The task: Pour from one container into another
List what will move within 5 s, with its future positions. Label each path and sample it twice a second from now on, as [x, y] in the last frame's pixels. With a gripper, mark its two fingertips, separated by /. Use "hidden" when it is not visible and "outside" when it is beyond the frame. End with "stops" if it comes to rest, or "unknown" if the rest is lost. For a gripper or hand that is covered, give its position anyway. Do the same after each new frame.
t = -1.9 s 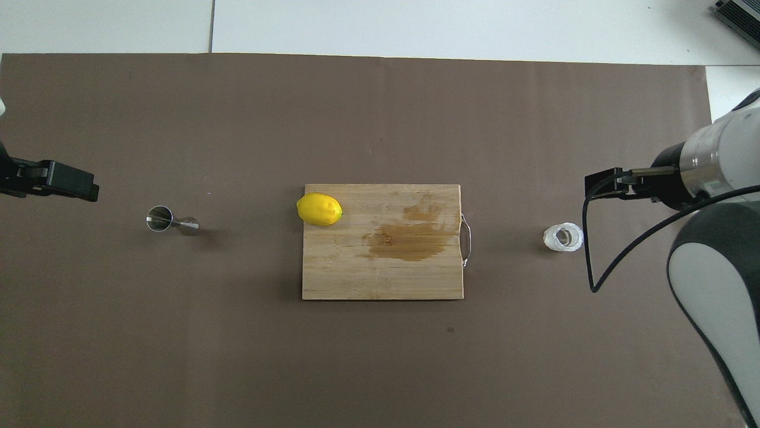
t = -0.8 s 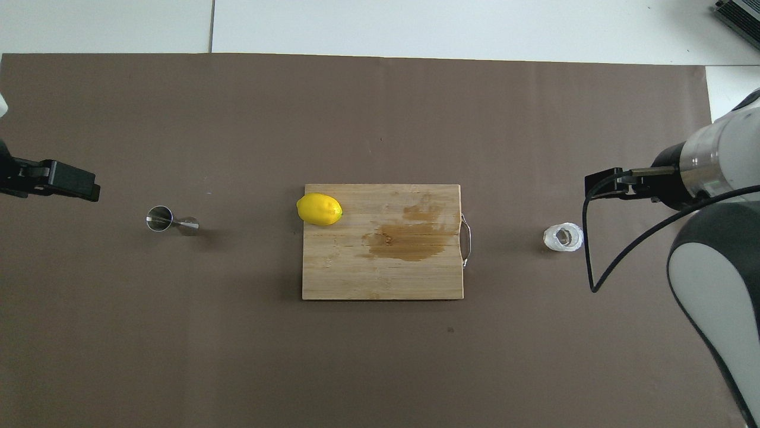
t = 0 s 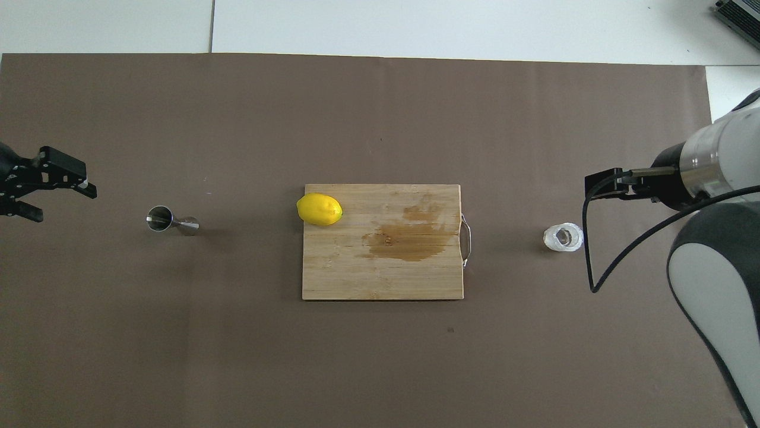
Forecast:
robot's left gripper: [89, 193]/[37, 215] [120, 186]/[85, 225] [136, 184]/[112, 228] [149, 193]/[132, 237] [157, 200]/[143, 244] [159, 195]/[149, 240] [164, 193]/[154, 238] [167, 194]/[158, 237] [166, 196]/[158, 236] stops

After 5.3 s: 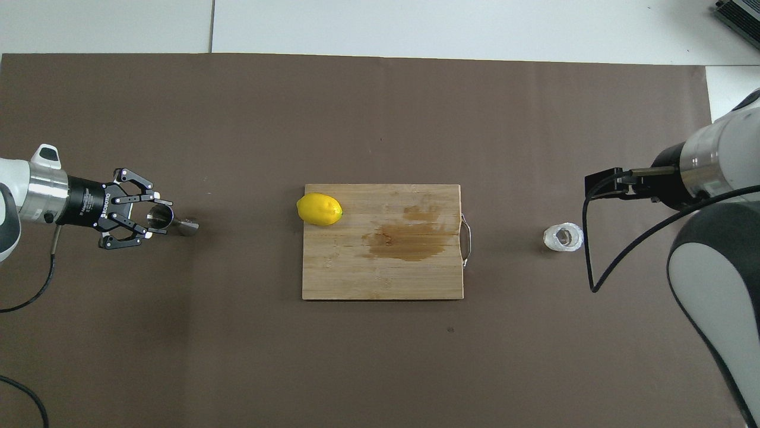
metal jigger: [171, 220] [170, 218] [174, 209] [240, 200] [333, 204] [392, 215] [409, 224] [411, 227] stops
robot's left gripper: [167, 203]/[161, 230] [167, 205]/[162, 230] [165, 194]/[158, 219] [238, 182]/[231, 209] [338, 183]/[334, 211] [400, 200]/[397, 227] [412, 209]/[409, 234] [415, 212]/[411, 237] [415, 211]/[410, 239] [404, 198]/[392, 243] [349, 173]/[324, 217]
robot's right gripper: [650, 194]/[590, 193] [650, 194]/[590, 193] [650, 194]/[590, 193] [650, 194]/[590, 193] [650, 194]/[590, 193] [650, 194]/[590, 193] [650, 194]/[590, 193] [659, 194]/[598, 192] [659, 194]/[598, 192] [652, 191]/[593, 201] [653, 190]/[609, 223]

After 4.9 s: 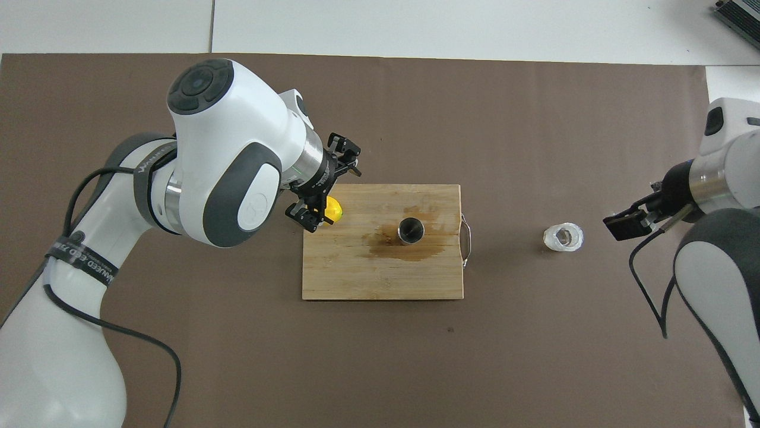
small clear glass: [563, 238] [563, 238] [563, 238] [563, 238] [563, 238] [563, 238] [562, 236] [550, 228] [513, 208] [481, 200] [457, 205]
robot's left gripper: [358, 174]/[334, 218] [269, 171]/[227, 207] [200, 170]/[146, 188] [146, 176]/[90, 171] [113, 164]/[50, 168] [78, 183]/[7, 181] [78, 190]/[7, 187] [88, 195]/[20, 193] [72, 194]/[2, 193] stops
robot's right gripper: [653, 192]/[607, 222] [635, 187]/[610, 230] [605, 202]/[595, 245] [587, 212]/[582, 253] [568, 218]/[563, 258] [557, 220]/[553, 259] [552, 226]/[549, 250] [544, 219]/[541, 241] [504, 197]/[500, 221] [478, 190]/[475, 214] [459, 194]/[457, 219]

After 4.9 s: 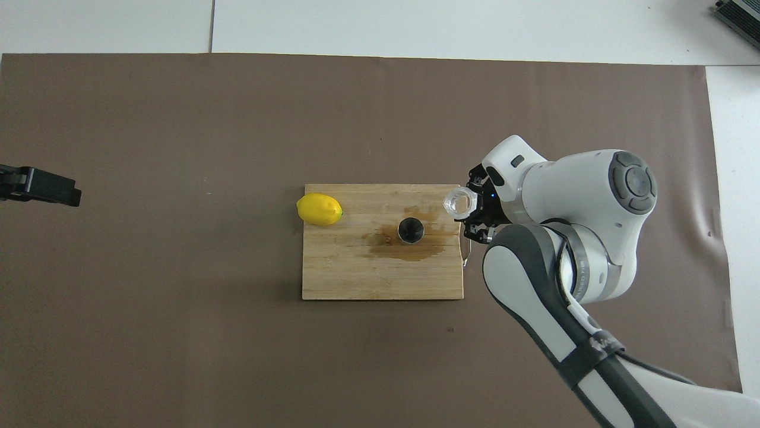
small clear glass: [460, 203] [438, 215] [436, 221] [429, 228] hidden hidden [445, 215] stops
robot's right gripper: [462, 193]/[460, 217] [442, 203]/[441, 228] [441, 207]/[442, 232] [436, 212]/[439, 237] [437, 207]/[441, 232] [442, 201]/[447, 226] [433, 203]/[441, 227] stops

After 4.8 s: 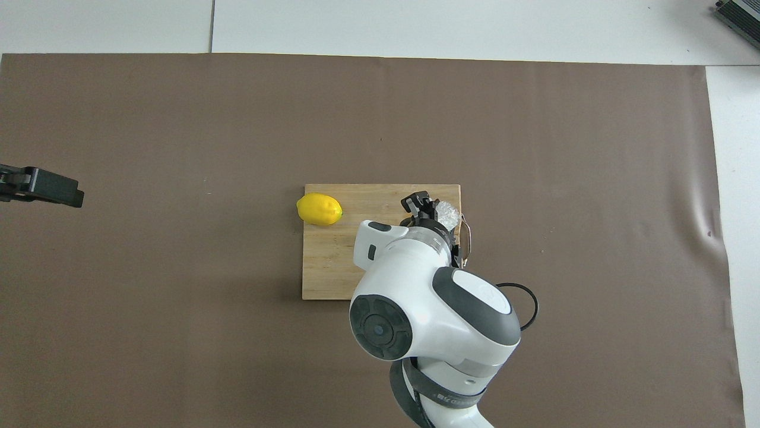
small clear glass: [444, 216] [440, 219] [445, 218] hidden [457, 214] [498, 212] [532, 214] [549, 226] [557, 231] stops
robot's right gripper: [434, 203]/[447, 225] [429, 204]/[441, 228] [433, 207]/[442, 231] [438, 205]/[443, 231] [452, 203]/[455, 229] [502, 197]/[504, 222] [523, 206]/[525, 229] [537, 214]/[539, 236] [545, 219]/[549, 246] [559, 205]/[565, 246] [605, 190]/[601, 235]

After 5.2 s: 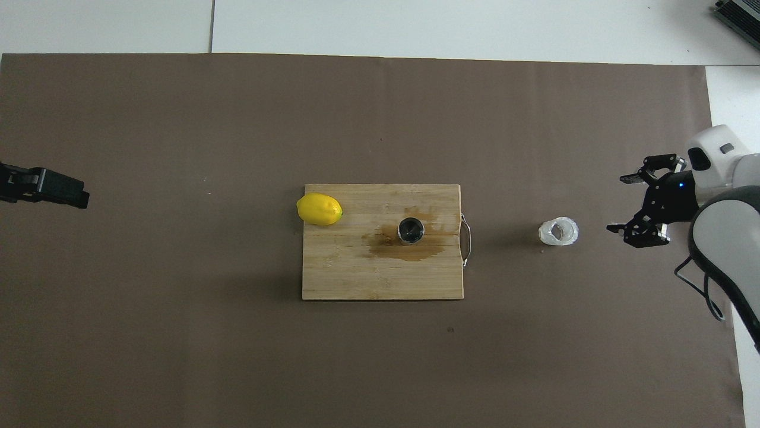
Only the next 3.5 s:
robot's right gripper: [619, 182]/[608, 228] [638, 166]/[606, 204] [645, 175]/[594, 191] [650, 190]/[591, 191] [664, 184]/[602, 186] [676, 189]/[613, 190] [690, 203]/[626, 203] [692, 205]/[628, 204]

